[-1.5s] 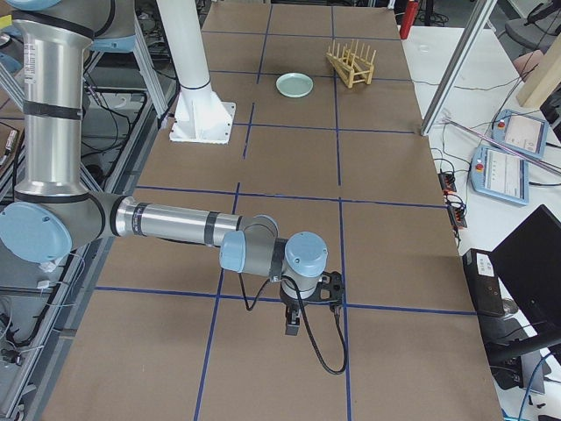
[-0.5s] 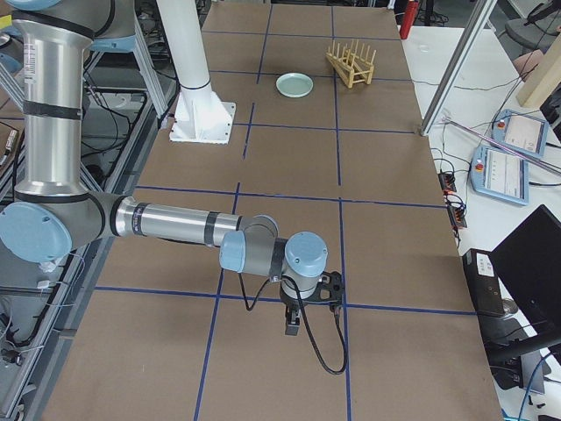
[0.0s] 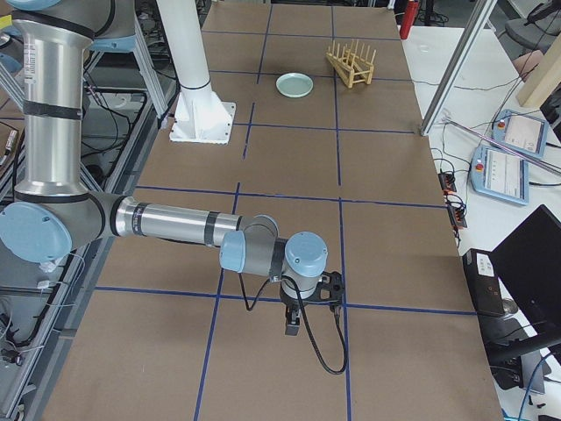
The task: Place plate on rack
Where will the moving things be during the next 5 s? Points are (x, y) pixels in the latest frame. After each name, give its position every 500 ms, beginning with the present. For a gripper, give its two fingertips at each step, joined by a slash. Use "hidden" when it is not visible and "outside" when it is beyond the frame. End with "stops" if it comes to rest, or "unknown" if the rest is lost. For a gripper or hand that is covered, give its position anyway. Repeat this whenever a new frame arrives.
pale green plate: (295, 85) (295, 85) (295, 85) (295, 85) (295, 85) (295, 85) (295, 85) (295, 85) (295, 85) (298, 83) (304, 78)
robot's left gripper: (320, 3)/(316, 8) (319, 13)/(318, 18) (310, 38)/(315, 44) (300, 71)/(305, 82) (295, 83)/(300, 95) (300, 87)/(304, 99) (302, 92)/(305, 103) (302, 94)/(305, 102) (301, 95)/(303, 103) (299, 99)/(300, 101) (304, 94)/(304, 94)

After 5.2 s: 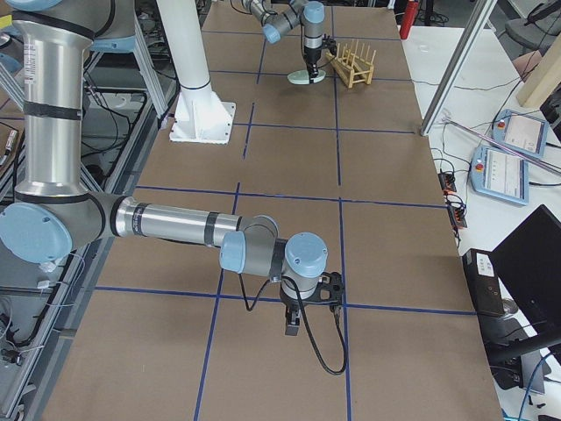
pale green plate: (307, 76) (336, 52) (363, 30) (370, 27) (375, 25) (372, 27) (370, 30) (370, 33) (368, 38) (366, 43) (365, 46)
robot's left gripper: (310, 86)/(310, 86) (345, 49)/(345, 49) (367, 26)/(367, 26) (373, 19)/(373, 19) (371, 20)/(371, 19) (368, 21)/(368, 21) (367, 24)/(367, 24) (366, 29)/(366, 29) (365, 34)/(365, 34) (363, 40)/(363, 39) (362, 42)/(362, 42)

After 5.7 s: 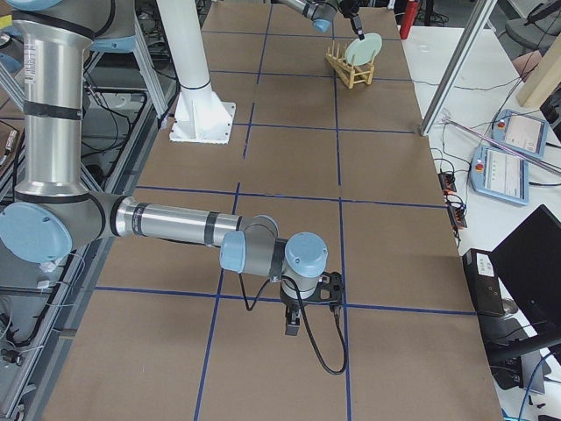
robot's left gripper: (361, 45)/(361, 45) (360, 45)/(361, 43) (362, 35)/(362, 27) (359, 17)/(359, 12) (361, 1)/(360, 4) outside outside outside outside outside outside

